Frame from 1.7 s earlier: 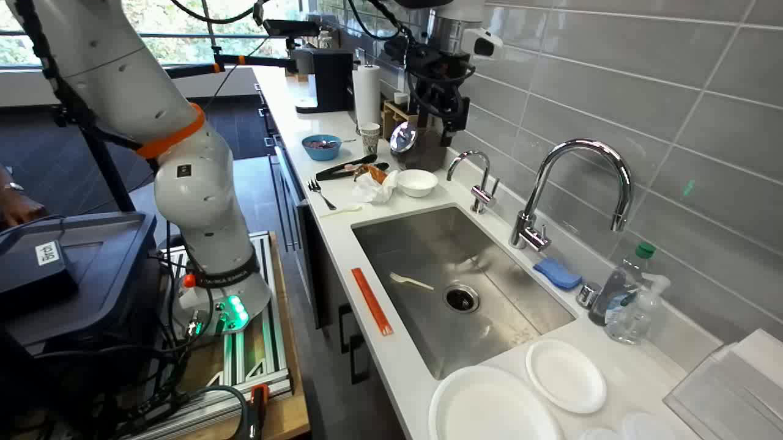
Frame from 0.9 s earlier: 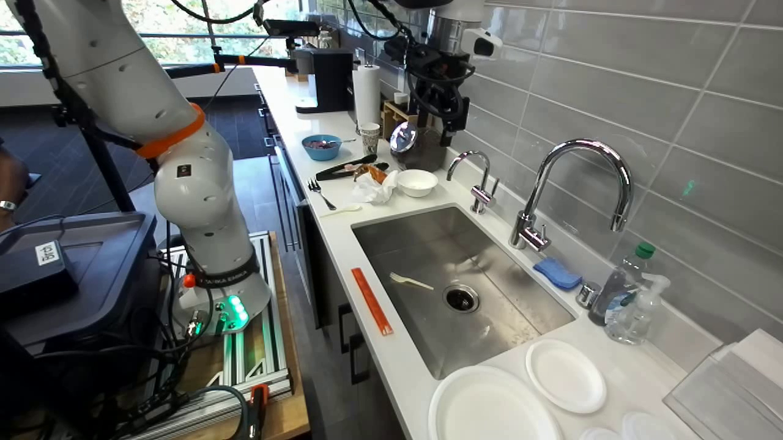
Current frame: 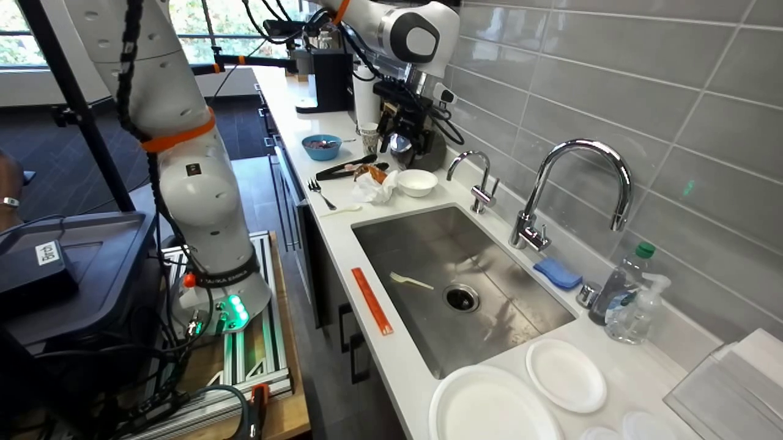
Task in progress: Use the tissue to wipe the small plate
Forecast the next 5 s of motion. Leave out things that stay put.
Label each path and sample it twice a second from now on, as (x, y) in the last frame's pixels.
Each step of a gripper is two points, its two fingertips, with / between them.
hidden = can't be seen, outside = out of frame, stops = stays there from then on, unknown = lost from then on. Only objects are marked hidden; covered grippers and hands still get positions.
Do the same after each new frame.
gripper: (411, 167)/(384, 154) (407, 173)/(380, 160) (411, 172)/(384, 162) (400, 177)/(374, 173) (390, 185)/(365, 182) (391, 191)/(367, 188) (393, 193)/(369, 189) (391, 197)/(370, 193) (386, 199)/(379, 198) (377, 195)/(376, 195) (375, 189)/(374, 188)

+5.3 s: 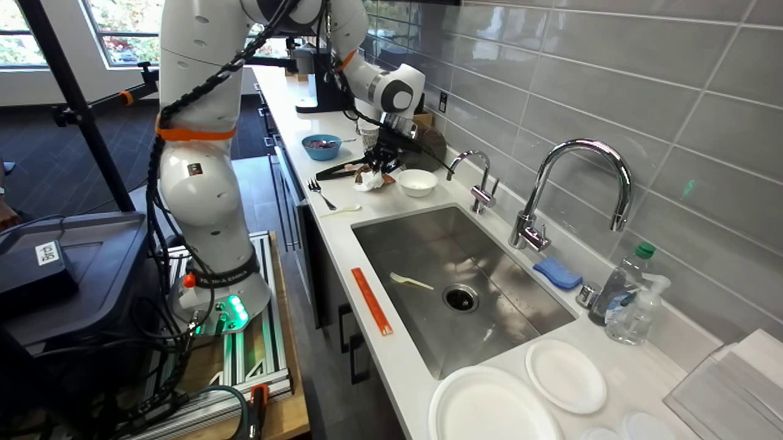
white tissue: (371, 178) (386, 178) (402, 177) (415, 176) (416, 176) (416, 177) (417, 182) stops
gripper: (376, 182)/(375, 182) (392, 173)/(391, 173) (407, 174)/(406, 174) (413, 170)/(412, 170) (417, 173)/(416, 173) (422, 175)/(421, 175) (419, 182)/(418, 182) (412, 182)/(412, 182) (418, 183)/(417, 183) (420, 186)/(419, 186) (414, 182)/(413, 182)

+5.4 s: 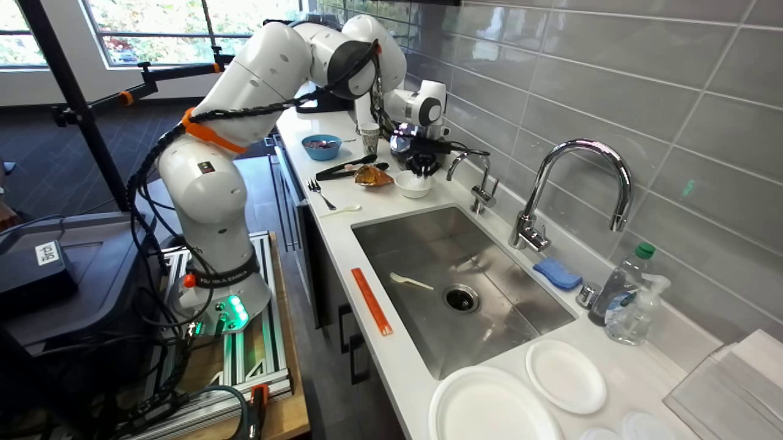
gripper: (423, 185)/(422, 185) (411, 183)/(410, 183) (420, 182)/(420, 182) (410, 185)/(409, 185) (415, 180)/(414, 180) (414, 185)/(413, 185) (408, 181)/(407, 181) (422, 185)/(421, 184) (407, 186)/(406, 186) (404, 178)/(403, 178) (417, 176)/(416, 176)

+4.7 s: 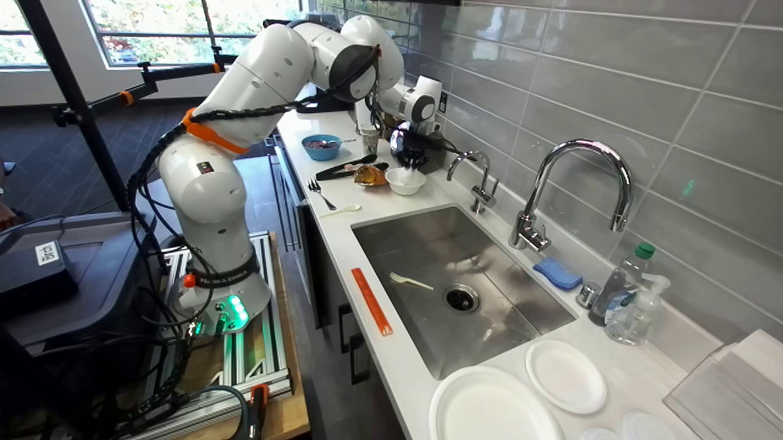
white tissue: (406, 177) (410, 175) (407, 163) (403, 151) (383, 171) (382, 183) (379, 191) stops
gripper: (409, 176)/(409, 176) (417, 173)/(417, 173) (413, 155)/(412, 155) (405, 154)/(404, 154) (382, 174)/(381, 174) (376, 187)/(376, 186) (380, 192)/(378, 191) (385, 194)/(371, 187) (392, 188)/(371, 177) (396, 178)/(375, 168) (398, 164)/(377, 155)

